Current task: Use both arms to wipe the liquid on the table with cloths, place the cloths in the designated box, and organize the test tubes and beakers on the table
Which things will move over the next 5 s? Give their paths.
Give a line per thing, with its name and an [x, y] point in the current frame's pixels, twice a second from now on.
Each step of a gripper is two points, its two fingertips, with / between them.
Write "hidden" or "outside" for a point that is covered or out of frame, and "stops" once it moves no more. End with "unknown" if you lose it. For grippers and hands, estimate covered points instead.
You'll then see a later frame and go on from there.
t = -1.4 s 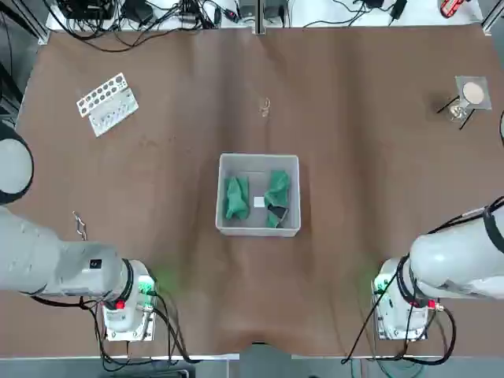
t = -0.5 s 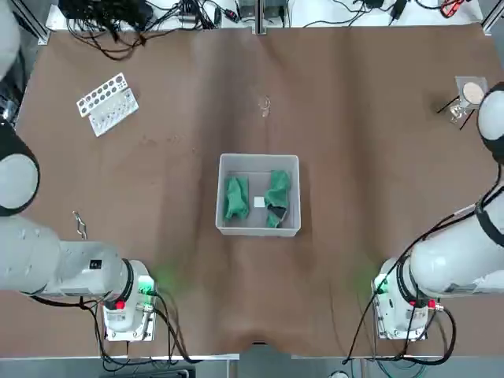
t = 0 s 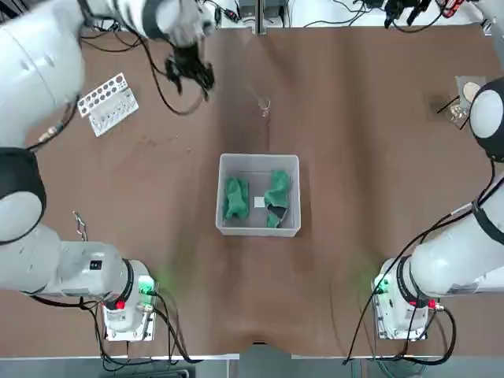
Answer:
green cloth: [236, 198] [236, 198] [236, 198] [236, 198] [235, 207] [232, 183] [215, 133] [191, 123] [187, 143] [179, 153] [150, 157]
left gripper: [180, 93]/[207, 99] [196, 126]/[222, 132] [212, 160]/[236, 165] [228, 193]/[251, 198] [232, 203]/[243, 205] [231, 173]/[240, 175] [214, 120]/[222, 121] [187, 110]/[195, 111] [182, 132]/[190, 132] [172, 145]/[180, 146] [144, 149]/[151, 149]
right gripper: [387, 26]/[409, 24] [354, 54]/[378, 53] [321, 81]/[346, 82] [288, 109]/[314, 112] [304, 93]/[329, 97] [307, 91]/[332, 96] [292, 107]/[318, 110] [270, 160]/[296, 163] [265, 184]/[290, 188] [271, 192]/[285, 195] [272, 191]/[281, 193]

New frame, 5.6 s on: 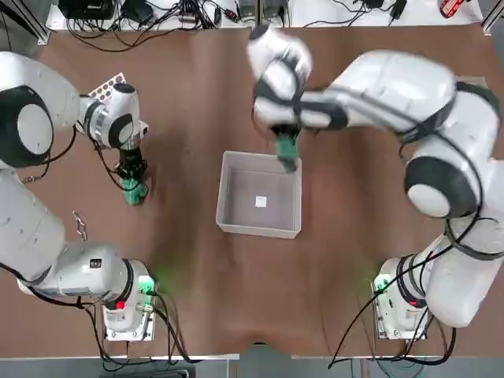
green cloth: [133, 190] [150, 186] [184, 157] [179, 153] [145, 168] [120, 177] [147, 166] [195, 160] [225, 177] [234, 194] [243, 197]
green cloth with gray underside: [287, 152] [337, 108] [374, 120] [396, 131] [384, 138] [366, 141] [368, 140] [391, 147] [392, 153] [370, 153] [369, 146]
left gripper: [128, 180]/[135, 180] [145, 175]/[153, 175] [178, 146]/[186, 145] [172, 142]/[180, 142] [139, 157]/[146, 156] [114, 163]/[122, 163] [140, 148]/[148, 147] [185, 141]/[193, 141] [216, 159]/[224, 159] [226, 175]/[234, 175] [225, 169]/[244, 170]
right gripper: [282, 138]/[290, 139] [334, 85]/[342, 87] [374, 100]/[381, 103] [396, 113]/[402, 116] [379, 125]/[386, 128] [357, 131]/[364, 134] [364, 129]/[371, 132] [396, 136]/[402, 140] [399, 143]/[405, 147] [374, 139]/[381, 143] [375, 128]/[382, 133]

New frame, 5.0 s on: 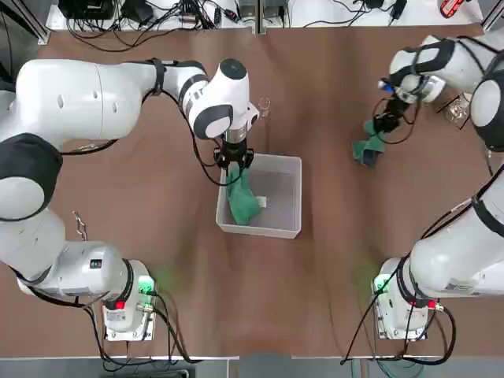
green cloth with gray underside: [369, 146] [396, 143] [375, 143] [381, 145] [398, 150] [378, 154] [361, 153] [383, 150] [374, 156] [366, 162] [371, 164]
left gripper: [225, 169]/[244, 170] [221, 155]/[249, 156] [213, 102]/[235, 94] [225, 99]/[246, 89] [237, 92]/[256, 80] [242, 93]/[257, 85] [245, 92]/[255, 88] [247, 92]/[254, 88] stops
right gripper: [375, 128]/[382, 133] [402, 128]/[409, 132] [362, 127]/[369, 131] [378, 128]/[385, 132] [406, 138]/[413, 143] [382, 140]/[390, 145] [366, 138]/[373, 143] [391, 134]/[398, 139] [379, 139]/[387, 144] [370, 145]/[378, 149] [378, 149]/[386, 153]

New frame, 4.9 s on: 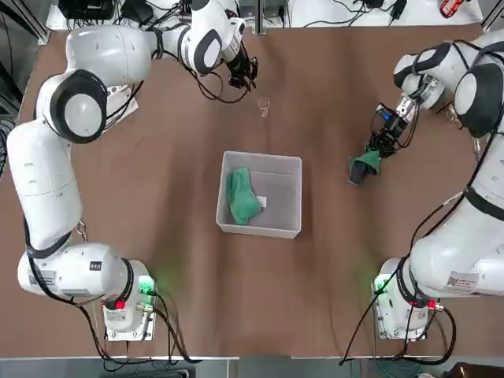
green cloth with gray underside: [364, 165] [401, 162] [379, 131] [354, 112] [318, 145] [283, 178] [276, 192] [276, 197] stops
clear glass test tube: [258, 99] [257, 91] [231, 75] [201, 63] [152, 65] [103, 67] [86, 75] [82, 81] [83, 83] [84, 87] [86, 99]
left gripper: [249, 91]/[255, 87] [247, 82]/[253, 79] [221, 65]/[227, 62] [191, 52]/[197, 49] [141, 54]/[148, 52] [92, 56]/[99, 54] [75, 64]/[82, 61] [71, 70]/[78, 67] [72, 72]/[80, 69] [70, 75]/[82, 71] [63, 69]/[84, 64]
right gripper: [371, 150]/[379, 154] [408, 144]/[416, 149] [384, 110]/[393, 114] [358, 90]/[367, 93] [322, 123]/[333, 126] [285, 156]/[298, 160] [279, 123]/[296, 129] [282, 91]/[300, 96] [282, 87]/[290, 90] [282, 84]/[281, 96] [280, 84]/[278, 104]

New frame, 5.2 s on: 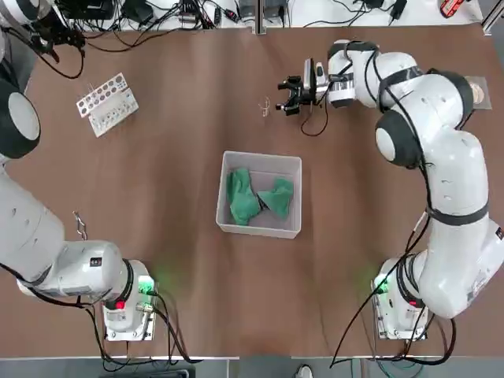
small glass beaker: [265, 107] [265, 107] [265, 107] [265, 107] [265, 107] [273, 99] [291, 82] [324, 63] [370, 49] [419, 50] [458, 64]
left gripper: [58, 62]/[84, 55] [65, 35]/[92, 31] outside outside outside outside outside outside outside outside outside
right gripper: [278, 87]/[276, 108] [273, 90]/[271, 113] [269, 94]/[267, 116] [265, 96]/[263, 114] [261, 98]/[260, 112] [269, 92]/[267, 104] [288, 75]/[286, 88] [321, 56]/[319, 69] [367, 42]/[365, 55] [415, 43]/[414, 56] [453, 58]/[453, 71]

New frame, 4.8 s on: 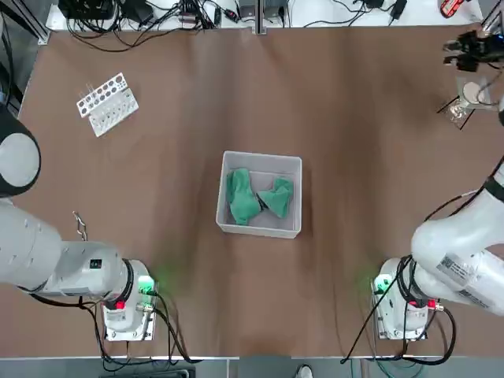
small glass beaker: [449, 54] [471, 80] [478, 85] [481, 88] [481, 88] [481, 88] [481, 88] [481, 88] [481, 88] hidden hidden
right gripper: [444, 47]/[444, 61] [465, 73]/[465, 86] [473, 78]/[472, 91] [476, 81]/[474, 94] [476, 81]/[474, 93] [476, 80]/[475, 95] [480, 78]/[477, 98] [498, 77]/[495, 96] [475, 45]/[479, 59] [410, 25]/[414, 33] [377, 10]/[386, 17]

